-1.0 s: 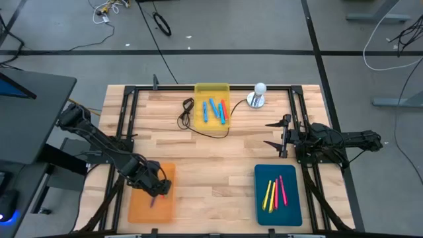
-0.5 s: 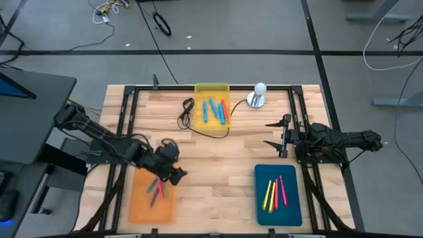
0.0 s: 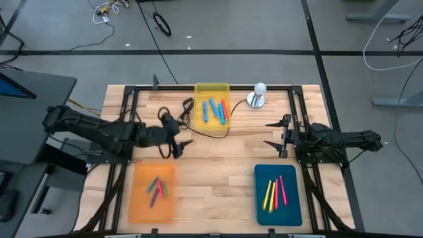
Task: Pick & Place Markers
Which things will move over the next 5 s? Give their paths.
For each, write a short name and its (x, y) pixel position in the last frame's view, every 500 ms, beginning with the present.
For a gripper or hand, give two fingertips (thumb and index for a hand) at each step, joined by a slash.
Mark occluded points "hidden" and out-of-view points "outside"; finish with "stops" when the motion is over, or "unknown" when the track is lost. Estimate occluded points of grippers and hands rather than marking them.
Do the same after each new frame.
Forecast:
human hand: outside outside outside outside outside outside outside outside outside (0, 208)/(10, 196) (0, 206)/(2, 195)
robot's left gripper: (187, 125)/(193, 141) (169, 101)/(180, 114) (155, 97)/(167, 108) (147, 97)/(159, 107) (141, 96)/(154, 105) (149, 101)/(160, 112) (136, 97)/(151, 103) stops

